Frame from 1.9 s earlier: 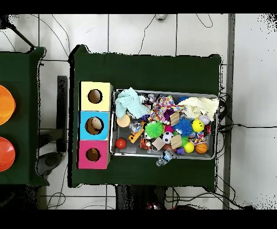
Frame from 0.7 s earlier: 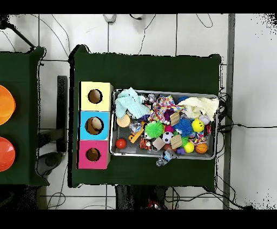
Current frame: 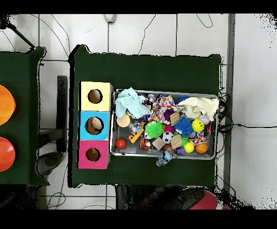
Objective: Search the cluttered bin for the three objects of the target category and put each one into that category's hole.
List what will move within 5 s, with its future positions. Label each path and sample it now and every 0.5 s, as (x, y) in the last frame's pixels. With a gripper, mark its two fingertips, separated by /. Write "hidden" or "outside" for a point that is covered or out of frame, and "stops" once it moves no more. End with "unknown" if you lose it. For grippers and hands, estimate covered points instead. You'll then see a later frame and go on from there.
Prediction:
gripper: (148, 197)/(154, 193) (158, 193)/(165, 190) (163, 194)/(170, 191) (159, 201)/(165, 197) (148, 203)/(155, 198) (139, 198)/(146, 193) (135, 196)/(142, 191) (133, 197)/(140, 192) (131, 198)/(138, 193) (131, 197)/(138, 192) (131, 185)/(138, 181)

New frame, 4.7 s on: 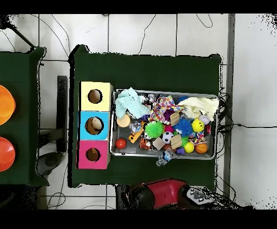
gripper: (132, 192)/(138, 188) (131, 183)/(137, 178) (130, 180)/(137, 176) (130, 179)/(137, 174) (130, 177)/(136, 172) (127, 175)/(134, 171) (127, 171)/(134, 167) (127, 171)/(133, 166) (127, 170)/(133, 166) (127, 168)/(134, 164) (130, 165)/(139, 162)

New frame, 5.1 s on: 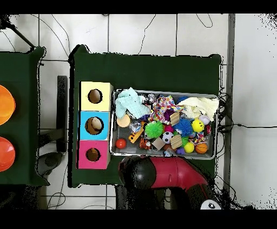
gripper: (131, 164)/(139, 161) (132, 163)/(141, 159) (135, 174)/(144, 171) (131, 174)/(140, 170) (124, 162)/(133, 158) (120, 148)/(129, 144) (120, 139)/(128, 135) (116, 134)/(125, 130) (121, 132)/(129, 129) (126, 134)/(134, 132) (119, 130)/(127, 127)

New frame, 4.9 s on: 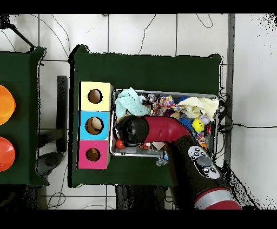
gripper: (120, 131)/(128, 128) (116, 129)/(124, 126) (125, 128)/(133, 125) (129, 131)/(137, 128) (132, 136)/(140, 133) (133, 143)/(140, 141) (133, 146)/(140, 144) (133, 146)/(140, 144) (133, 147)/(140, 145) (134, 149)/(141, 147) (136, 150)/(143, 147)

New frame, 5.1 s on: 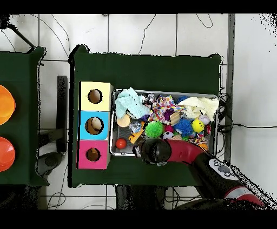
gripper: (136, 150)/(143, 147) (136, 150)/(143, 148) (134, 151)/(141, 148) (131, 156)/(138, 153) (132, 155)/(140, 152) (132, 155)/(140, 152) (132, 155)/(140, 152) (134, 156)/(142, 153) (132, 156)/(140, 153) (132, 160)/(140, 157) (130, 166)/(139, 162)

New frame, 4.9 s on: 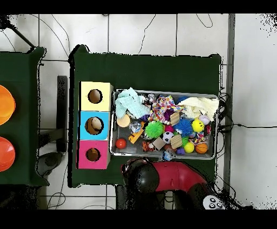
gripper: (131, 165)/(139, 162) (127, 169)/(135, 165) (124, 171)/(132, 168) (124, 171)/(132, 167) (125, 162)/(133, 158) (126, 156)/(134, 152) (126, 156)/(134, 152) (130, 151)/(137, 148) (134, 147)/(142, 145) (135, 149)/(142, 147) (135, 150)/(142, 148)

